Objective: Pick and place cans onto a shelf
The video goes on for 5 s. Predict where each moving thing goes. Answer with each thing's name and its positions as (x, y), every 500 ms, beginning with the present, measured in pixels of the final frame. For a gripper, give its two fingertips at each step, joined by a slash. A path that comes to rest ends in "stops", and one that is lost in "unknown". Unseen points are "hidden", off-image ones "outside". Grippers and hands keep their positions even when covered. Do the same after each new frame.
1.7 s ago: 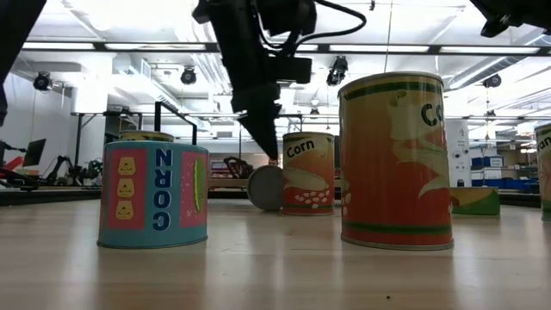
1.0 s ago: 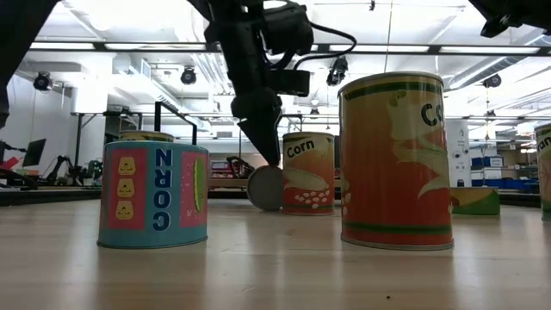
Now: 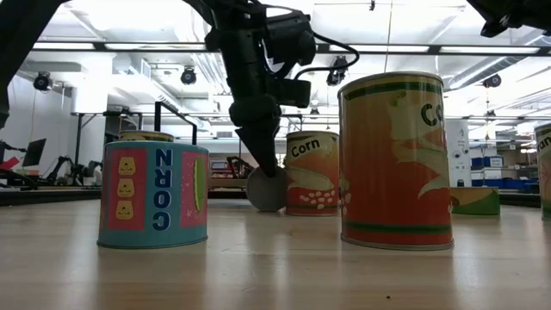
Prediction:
small orange patterned can: (268, 189) (284, 147) (294, 139) (330, 100) (361, 50) (330, 101) (319, 121) (312, 133) hidden hidden hidden
robot's left gripper: (274, 172)/(272, 175) (280, 140)/(283, 139) (280, 128)/(299, 122) (323, 88)/(341, 69) (346, 49)/(356, 20) (313, 108)/(326, 83) (302, 127)/(319, 105) (297, 144)/(315, 124) (297, 149)/(316, 129) (292, 154)/(311, 134) (287, 161)/(310, 137)
robot's right gripper: outside outside outside outside (444, 3)/(443, 3) (412, 26)/(412, 26) (412, 41)/(412, 41) stops

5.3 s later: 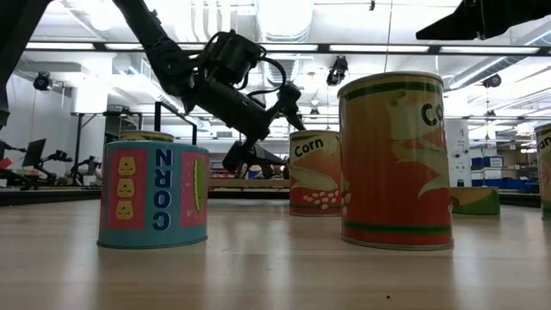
robot's left gripper: (288, 161)/(310, 136) (288, 159)/(309, 132) (291, 143)/(310, 115) (310, 104)/(322, 82) (309, 110)/(311, 109) (309, 111)/(309, 111) (310, 129)/(310, 129) (309, 142)/(309, 142) (308, 142)/(308, 142) (305, 161)/(305, 161) (296, 176)/(296, 176)
robot's right gripper: (412, 42)/(412, 42) (412, 42)/(412, 42) (413, 45)/(413, 45) (398, 37)/(398, 37) (366, 53)/(366, 53) (329, 74)/(329, 74) (326, 129)/(325, 129) (328, 146)/(327, 146) (329, 159)/(329, 159) (329, 158)/(329, 158) (317, 147)/(317, 147)

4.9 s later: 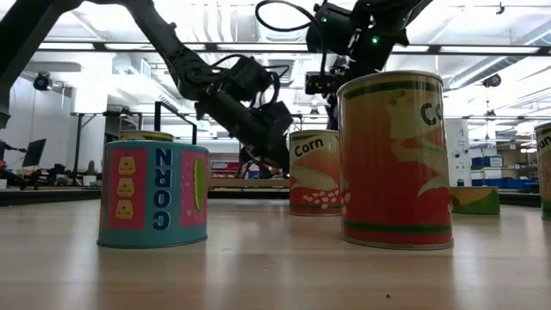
robot's left gripper: (300, 171)/(300, 171) (293, 179)/(293, 179) (295, 165)/(295, 165) (300, 135)/(300, 135) (307, 98)/(307, 98) (305, 99)/(305, 99) (303, 103)/(303, 103) (270, 104)/(270, 104) (194, 133)/(194, 133) (173, 132)/(173, 132) (171, 129)/(171, 129)
robot's right gripper: (320, 149)/(320, 149) (303, 136)/(303, 135) (309, 127)/(309, 126) (331, 97)/(331, 97) (376, 87)/(376, 87) (391, 112)/(391, 112) (385, 114)/(385, 114) (384, 112)/(384, 111) (379, 112)/(378, 112) (378, 115)/(378, 115) (378, 123)/(378, 123)

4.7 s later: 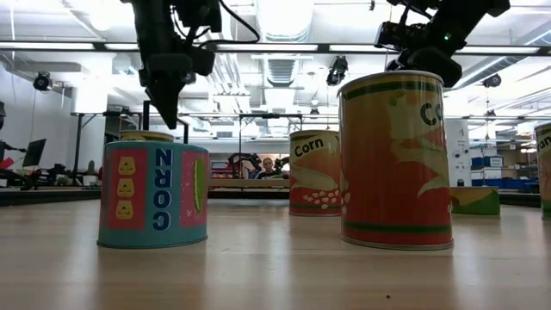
robot's left gripper: (174, 129)/(174, 129) (173, 128)/(173, 128) (210, 112)/(210, 112) (289, 115)/(289, 115) (289, 155)/(289, 155) (307, 150)/(307, 150) (319, 143)/(319, 143) (334, 141)/(334, 141) (337, 149)/(337, 149) (340, 127)/(340, 127) (332, 140)/(332, 140)
robot's right gripper: (375, 115)/(375, 114) (378, 124)/(378, 124) (380, 105)/(379, 105) (386, 58)/(386, 58) (395, 45)/(395, 45) stops

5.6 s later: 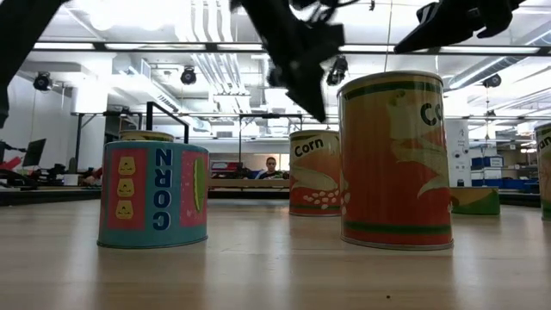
orange beans can: (146, 173) (146, 173) (146, 173) (146, 173) (146, 173) (146, 173) (147, 173) (149, 173) (151, 173) (153, 173) (162, 165)
robot's left gripper: (325, 119)/(325, 119) (236, 108)/(236, 108) (154, 117)/(154, 117) (147, 111)/(159, 102) (132, 124)/(163, 115) (133, 136)/(166, 127) (133, 137)/(166, 128) (139, 140)/(173, 130) (139, 142)/(173, 133) (140, 147)/(174, 137) (141, 157)/(173, 152)

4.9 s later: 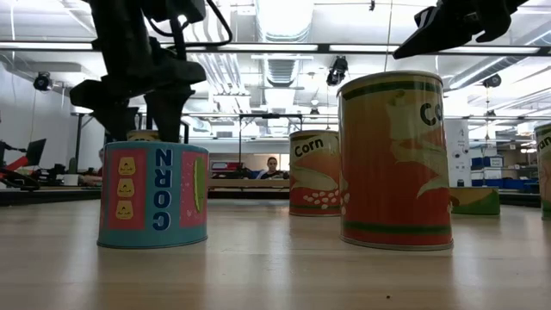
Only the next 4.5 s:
orange beans can: (153, 173) (199, 131) (214, 132) (208, 138) (206, 141) (208, 150) (209, 150) (210, 151) (210, 151) (205, 151)
robot's left gripper: (140, 158)/(173, 152) (183, 126)/(214, 113) (202, 123)/(227, 116) (197, 129)/(222, 124) (194, 132)/(220, 128) (196, 128)/(225, 123) (229, 87)/(255, 73) (246, 126)/(258, 124) (241, 136)/(242, 136) (225, 135)/(226, 135)

